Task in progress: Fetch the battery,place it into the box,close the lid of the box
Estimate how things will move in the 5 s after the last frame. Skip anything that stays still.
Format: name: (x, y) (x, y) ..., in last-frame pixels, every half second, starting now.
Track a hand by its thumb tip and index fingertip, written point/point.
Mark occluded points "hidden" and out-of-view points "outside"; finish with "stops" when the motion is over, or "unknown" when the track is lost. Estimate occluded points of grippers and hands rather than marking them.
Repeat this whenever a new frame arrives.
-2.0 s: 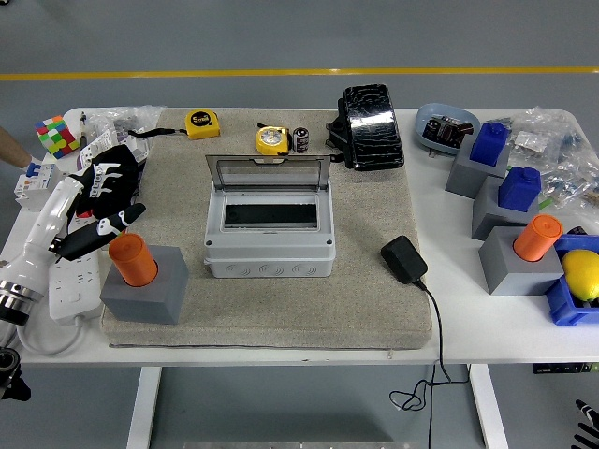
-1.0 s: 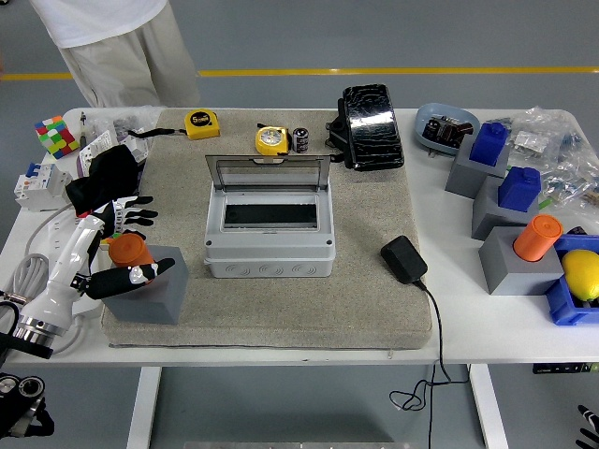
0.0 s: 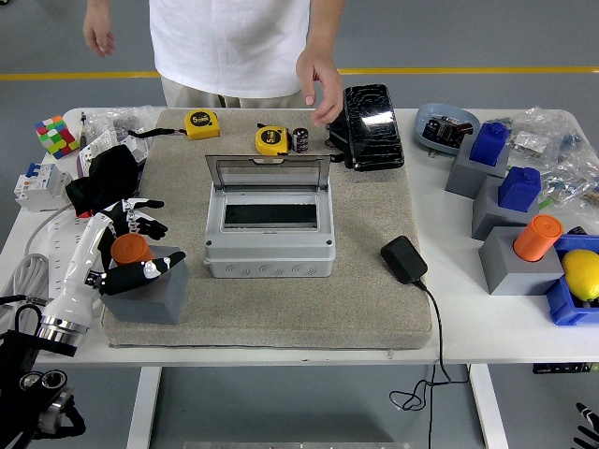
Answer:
orange cylindrical battery: (136, 259) (137, 260) (142, 256) (157, 242) (196, 212) (252, 209) (269, 205) (270, 207) (264, 212) (269, 213) (283, 214)
left robot hand: (185, 254)/(164, 204) (188, 256)/(166, 226) (195, 248)/(165, 246) (215, 235)/(183, 232) (256, 231)/(226, 214) (301, 238)/(288, 202) (313, 235)/(314, 196) (315, 233)/(323, 193) (314, 231)/(324, 183) (314, 214)/(317, 160) (310, 179)/(301, 116)
right robot hand: (572, 447)/(577, 403) (572, 447)/(575, 405) (572, 447)/(575, 409) (573, 447)/(575, 410) (572, 447)/(575, 409) (570, 447)/(573, 411) (568, 447)/(570, 411) stops
human hand on the left: (111, 42)/(109, 53) (148, 27)/(150, 35) (153, 31)/(151, 39) (161, 40)/(158, 48) (165, 44)/(161, 51) (168, 46)/(163, 54) (170, 48)/(165, 55) stops
human hand on the right: (310, 103)/(314, 119) (323, 168)/(341, 194) (314, 180)/(336, 218) stops

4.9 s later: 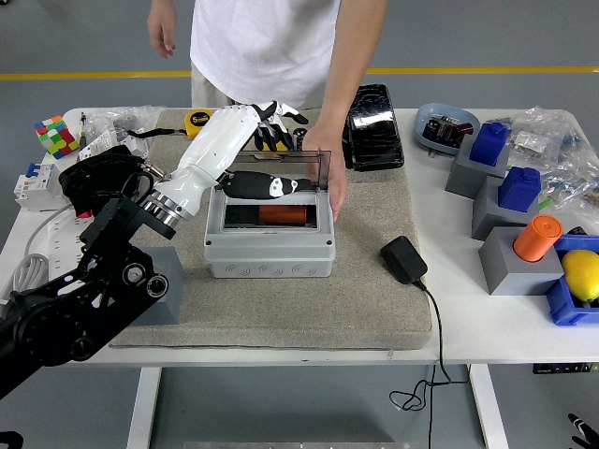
tinted transparent box lid: (269, 170) (269, 172) (269, 172) (270, 182) (271, 192) (270, 195) (267, 210) stops
left robot hand: (315, 184)/(308, 122) (288, 157)/(273, 95) (283, 190)/(271, 140) (277, 219)/(269, 170) (281, 234)/(273, 189) (281, 232)/(273, 188) (280, 224)/(270, 181) (233, 166)/(225, 132) (181, 122)/(171, 91) (149, 101)/(136, 70) (139, 93)/(124, 63)

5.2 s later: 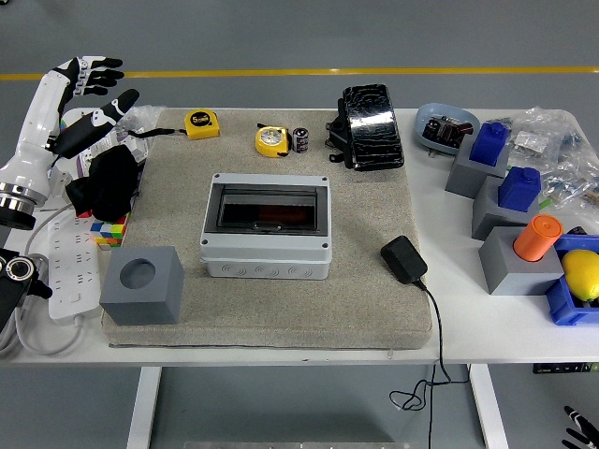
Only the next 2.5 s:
left robot hand: (138, 93)/(123, 62) (146, 109)/(131, 79) (145, 119)/(130, 89) (147, 127)/(132, 98) (148, 132)/(133, 103) (150, 138)/(135, 109)
right robot hand: (560, 447)/(565, 407) (551, 447)/(557, 411) (549, 447)/(553, 418) (547, 447)/(551, 423) (545, 447)/(549, 426) (543, 447)/(547, 429)

